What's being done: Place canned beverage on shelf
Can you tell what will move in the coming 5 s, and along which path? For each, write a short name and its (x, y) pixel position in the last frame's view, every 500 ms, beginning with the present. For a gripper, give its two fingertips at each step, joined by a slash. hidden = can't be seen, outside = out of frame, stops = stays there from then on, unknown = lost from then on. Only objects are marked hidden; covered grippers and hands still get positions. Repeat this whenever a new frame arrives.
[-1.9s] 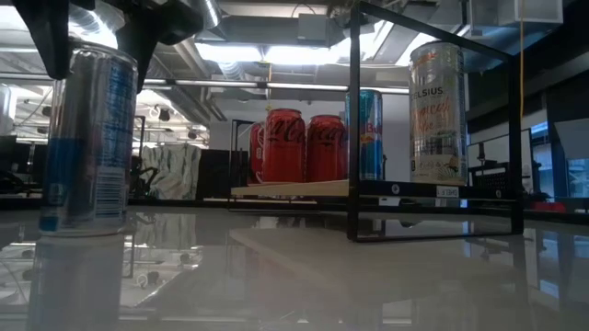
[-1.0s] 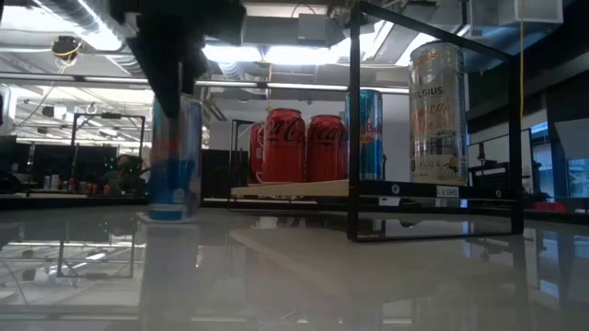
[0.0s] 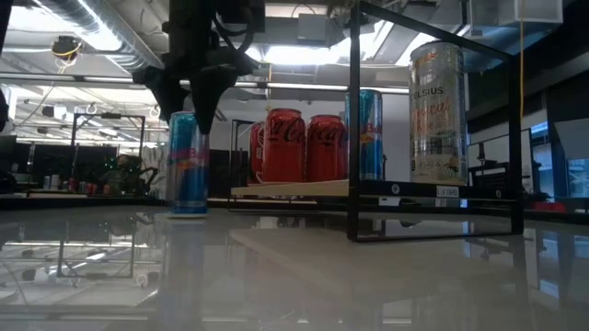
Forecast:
robot's left gripper: (181, 137)/(204, 136) (183, 138)/(207, 136) (183, 138)/(207, 136) (180, 138)/(209, 136) (180, 138)/(209, 136) (184, 138)/(213, 135) (183, 139)/(218, 134) (192, 139)/(210, 135) (204, 139)/(196, 135) (205, 139)/(194, 135) (208, 139)/(187, 135)

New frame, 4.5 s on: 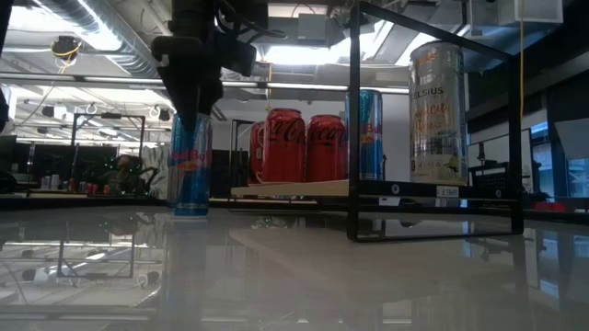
blue and silver Red Bull can: (190, 165) (190, 165) (190, 165) (206, 140) (245, 77) (269, 87) (289, 115) (299, 125) (305, 129) stops
robot's left gripper: (205, 139)/(194, 135) (208, 139)/(187, 135) (206, 139)/(190, 135) (205, 133)/(192, 128) (245, 57)/(236, 44) (271, 40)/(266, 26) (290, 92)/(285, 83) (301, 100)/(297, 93) (300, 104)/(296, 97) (302, 108)/(298, 102) (301, 109)/(296, 104)

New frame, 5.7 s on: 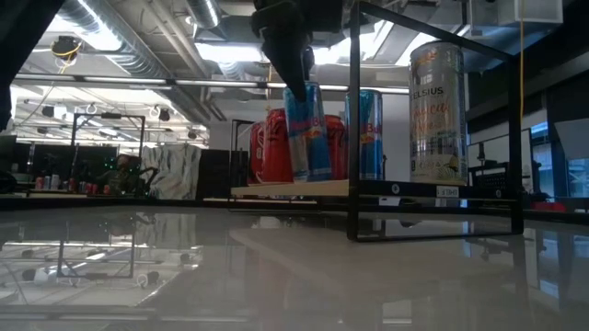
robot's left gripper: (307, 108)/(302, 103) (311, 107)/(307, 102) (301, 107)/(295, 101) (302, 107)/(296, 100) (307, 106)/(301, 99) (307, 106)/(301, 97) (305, 106)/(300, 99) (304, 81)/(299, 72) (295, 48)/(291, 33) (296, 42)/(291, 25) (303, 37)/(299, 20)
robot's right gripper: outside outside outside outside outside outside outside outside outside outside outside/(415, 19)

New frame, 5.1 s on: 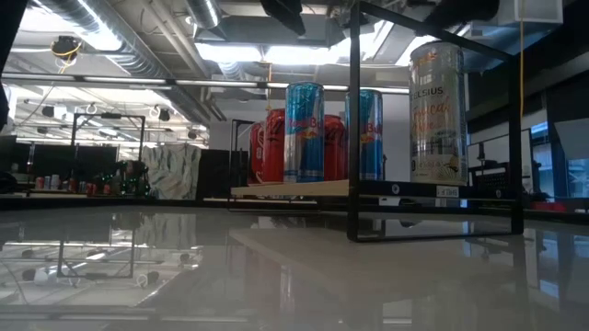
silver Celsius can: (438, 114) (438, 114) (438, 114) (437, 113) (423, 112) (417, 110) (423, 106) (423, 110) stops
robot's left gripper: (303, 37)/(299, 20) (303, 37)/(299, 20) (303, 37)/(299, 20) (304, 37)/(300, 19) (304, 37)/(300, 19) (304, 37)/(300, 19) (305, 37)/(301, 19) (310, 28)/(305, 8) (314, 19)/outside stops
robot's right gripper: (408, 4)/(417, 35) (410, 45)/(423, 68) (416, 56)/(427, 78) (421, 61)/(427, 79) (407, 58)/(406, 76) (407, 57)/(395, 79) (421, 47)/(400, 69) (422, 53)/(399, 73) (422, 57)/(399, 76) stops

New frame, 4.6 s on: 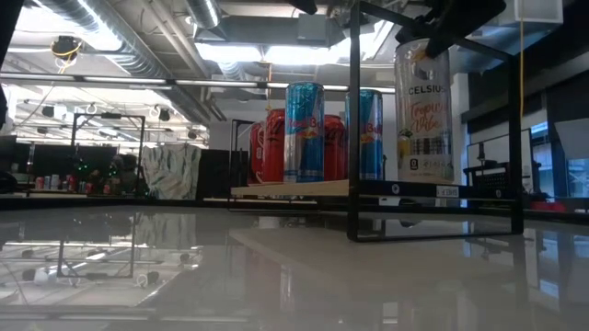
robot's left gripper: (315, 17)/outside (315, 17)/outside (315, 17)/outside (315, 17)/outside (314, 18)/outside (313, 12)/outside outside outside stops
robot's right gripper: (423, 59)/(400, 78) (426, 61)/(399, 81) (426, 61)/(394, 85) (412, 7)/(381, 44) outside outside outside outside outside/(575, 47) outside outside/(568, 6)

